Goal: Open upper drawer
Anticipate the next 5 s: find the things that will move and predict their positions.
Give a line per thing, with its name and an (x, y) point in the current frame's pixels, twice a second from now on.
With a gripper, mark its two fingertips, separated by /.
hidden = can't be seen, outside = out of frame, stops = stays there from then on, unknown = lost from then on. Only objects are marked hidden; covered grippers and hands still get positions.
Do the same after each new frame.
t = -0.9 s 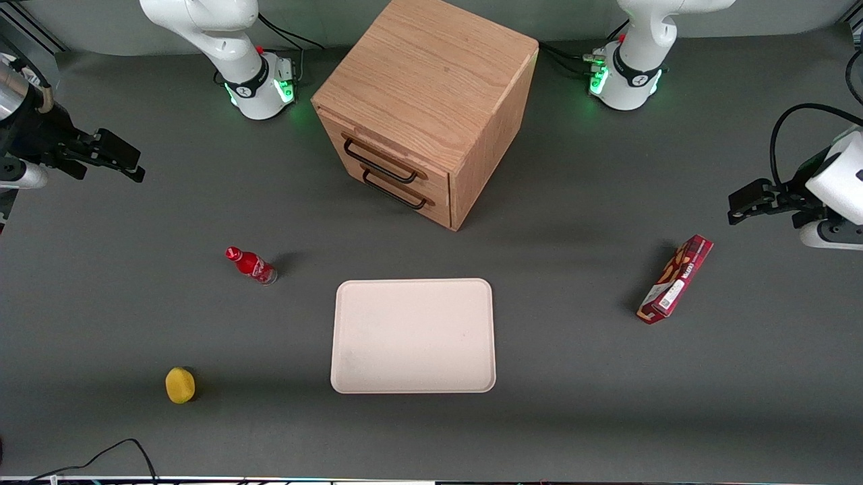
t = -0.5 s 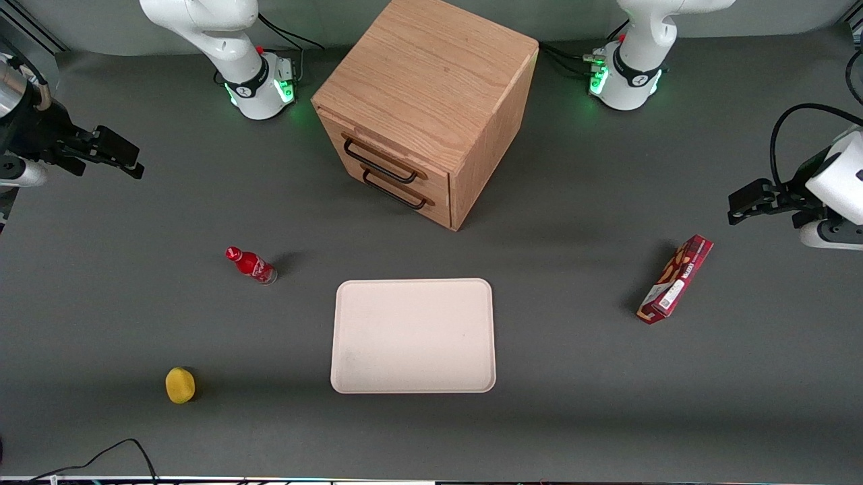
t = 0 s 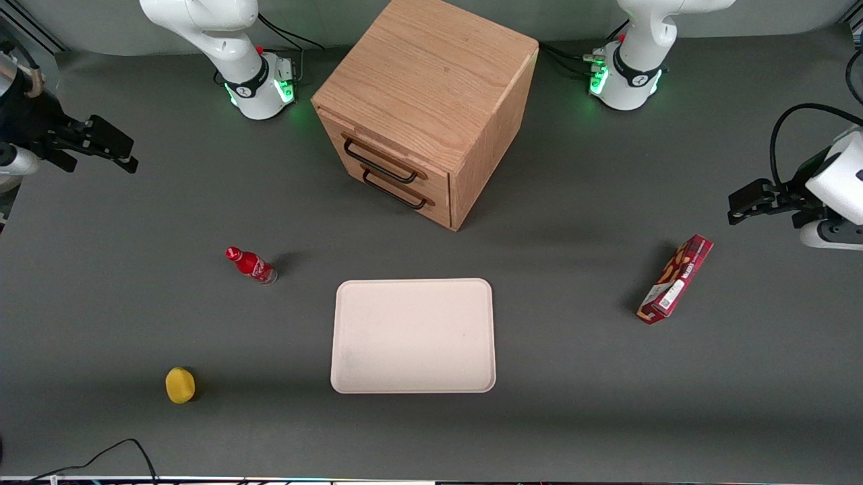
gripper: (77, 168)/(133, 169) (141, 169)/(195, 143) (270, 162)/(306, 120) (324, 190)/(350, 148) (355, 194)/(375, 154) (357, 202)/(376, 163) (357, 199)/(376, 161) (357, 198)/(376, 162) stops

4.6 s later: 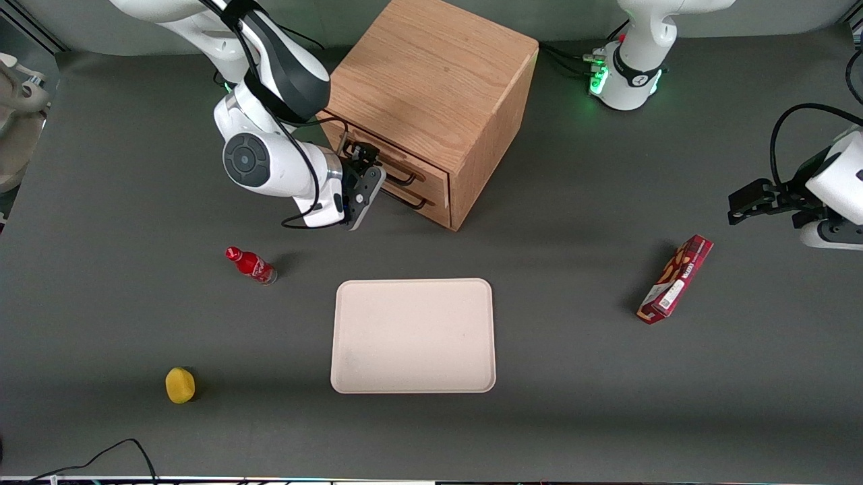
wooden upper drawer with black handle: (419, 104) (415, 111) (410, 117) (401, 131) (391, 145) (384, 157) (377, 168) (371, 177) (367, 184) (363, 190) (359, 195)
gripper: (358, 200)/(378, 165) (354, 205)/(375, 170) (348, 212)/(369, 177) (339, 229)/(361, 194) (327, 244)/(350, 209) (319, 257)/(342, 222) (307, 267)/(330, 232) (296, 274)/(319, 238) (282, 283)/(306, 247) (272, 285)/(296, 248) (242, 280)/(270, 239)

